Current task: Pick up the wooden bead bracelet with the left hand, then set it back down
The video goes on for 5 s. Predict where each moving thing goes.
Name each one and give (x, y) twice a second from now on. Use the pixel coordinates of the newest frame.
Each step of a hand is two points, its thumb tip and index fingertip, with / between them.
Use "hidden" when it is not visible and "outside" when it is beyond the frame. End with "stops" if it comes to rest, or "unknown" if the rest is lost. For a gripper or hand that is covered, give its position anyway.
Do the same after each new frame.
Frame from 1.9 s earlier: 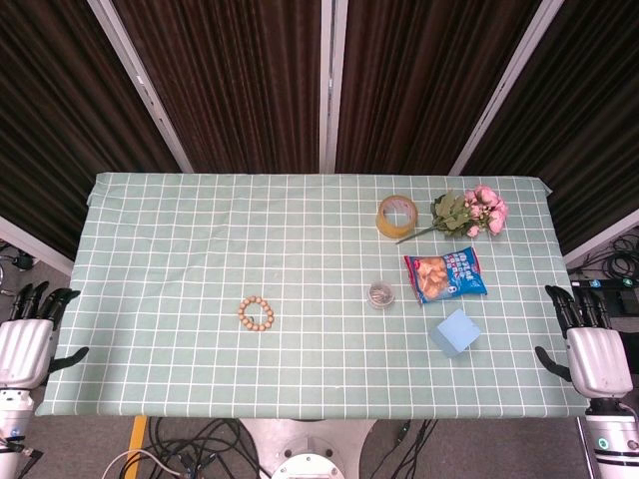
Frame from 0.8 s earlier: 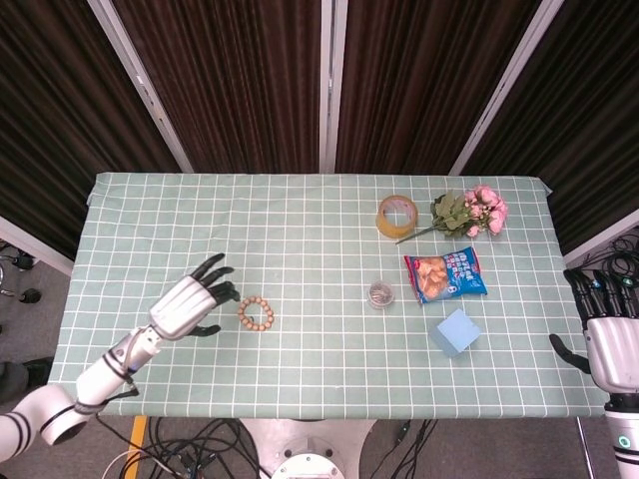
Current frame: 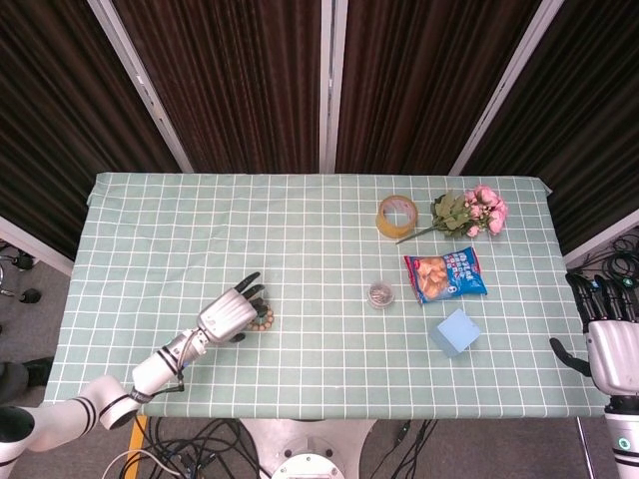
wooden bead bracelet: (256, 313) (256, 313) (255, 314) (248, 318) (247, 304) (240, 294) (227, 283) (216, 276) (219, 282) (220, 283) (225, 280)
left hand: (245, 335)/(264, 315) (248, 327)/(259, 316) (248, 326)/(255, 316) (250, 324)/(247, 317) (247, 307)/(243, 297) (244, 304)/(251, 294) (234, 291)/(247, 286) (218, 294)/(233, 278) (217, 297)/(225, 266) (217, 297)/(225, 266) (220, 296)/(232, 283)

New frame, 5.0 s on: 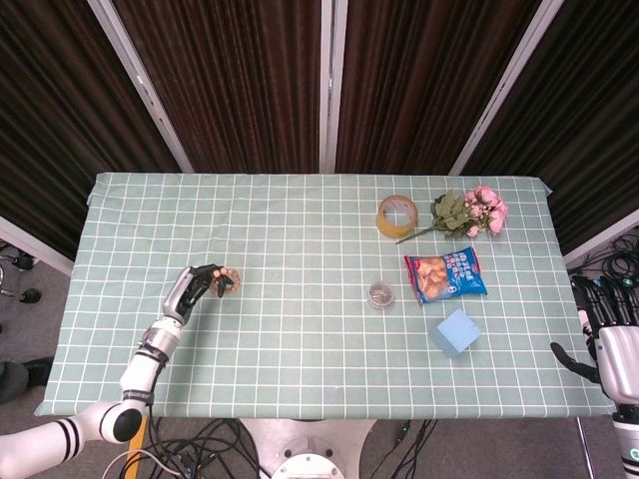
wooden bead bracelet: (225, 280) (222, 273) (225, 271) (226, 273) (226, 272) (224, 274) (226, 275) (228, 275) (225, 269) (232, 275) (252, 299)
left hand: (220, 296)/(232, 283) (225, 291)/(232, 281) (228, 291)/(235, 281) (229, 292)/(236, 283) (227, 291)/(235, 282) (225, 293)/(235, 282) (224, 294)/(235, 282) (225, 294)/(236, 282) (217, 280)/(231, 288) (220, 276)/(233, 282) (213, 298)/(209, 258)

